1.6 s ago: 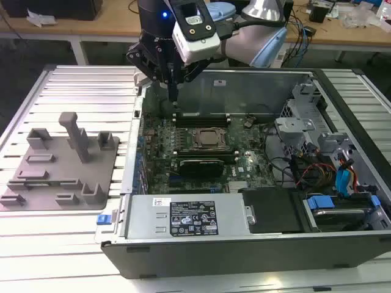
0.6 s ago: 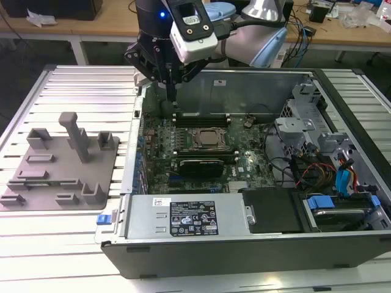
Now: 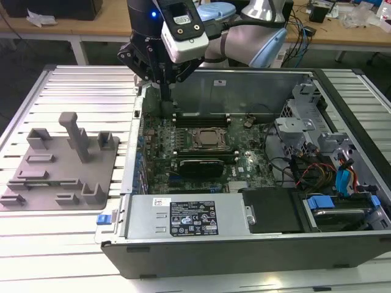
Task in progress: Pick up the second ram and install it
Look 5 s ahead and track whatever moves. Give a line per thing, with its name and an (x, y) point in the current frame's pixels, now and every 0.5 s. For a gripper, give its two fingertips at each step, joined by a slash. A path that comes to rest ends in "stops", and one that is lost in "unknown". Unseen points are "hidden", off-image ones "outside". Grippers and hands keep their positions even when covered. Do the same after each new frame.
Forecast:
gripper: (161, 109)/(161, 109) (159, 109)/(159, 109) (156, 109)/(156, 109) (155, 109)/(155, 109) (152, 109)/(152, 109) (150, 109)/(150, 109) (148, 109)/(148, 109) (143, 109)/(143, 109) (135, 109)/(135, 109) (127, 109)/(127, 109) (119, 109)/(119, 109)

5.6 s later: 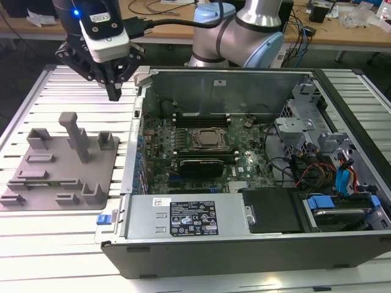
gripper: (110, 109)/(110, 109) (104, 109)/(104, 109) (98, 109)/(98, 109) (92, 109)/(92, 109) (87, 109)/(87, 109) (82, 109)/(82, 109) (76, 109)/(76, 109) (70, 109)/(70, 109) (63, 109)/(63, 109) (52, 109)/(52, 109) (40, 109)/(40, 109)

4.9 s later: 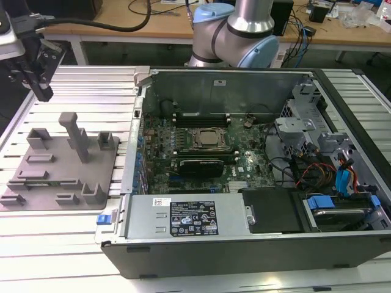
gripper: (43, 109)/(43, 109) (31, 110)/(31, 110) (21, 114)/(21, 114) (16, 120)/(16, 120) (10, 126)/(10, 126) (7, 133)/(7, 133) (9, 142)/(9, 142) (8, 147)/(8, 147) stops

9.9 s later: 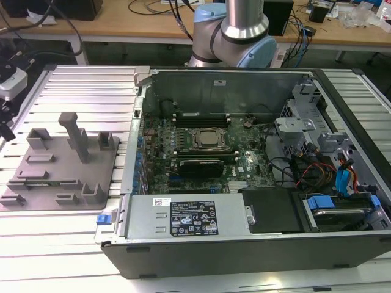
gripper: (3, 148)/(3, 148) (3, 148)/(3, 148) (3, 149)/(3, 149) (2, 150)/(2, 150) (3, 151)/(3, 151) (6, 156)/(6, 156) (8, 159)/(8, 159) (11, 161)/(11, 161) (14, 165)/(14, 165) (17, 168)/(17, 168) (17, 168)/(17, 168)

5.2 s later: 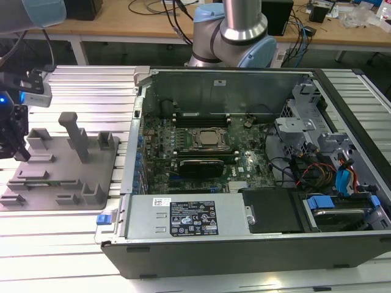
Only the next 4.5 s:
gripper: (17, 169)/(17, 169) (19, 170)/(19, 170) (20, 172)/(20, 172) (21, 175)/(21, 175) (19, 181)/(19, 181) (20, 184)/(20, 184) (24, 185)/(24, 185) (26, 186)/(26, 186) (26, 185)/(25, 187) (28, 185)/(26, 191)

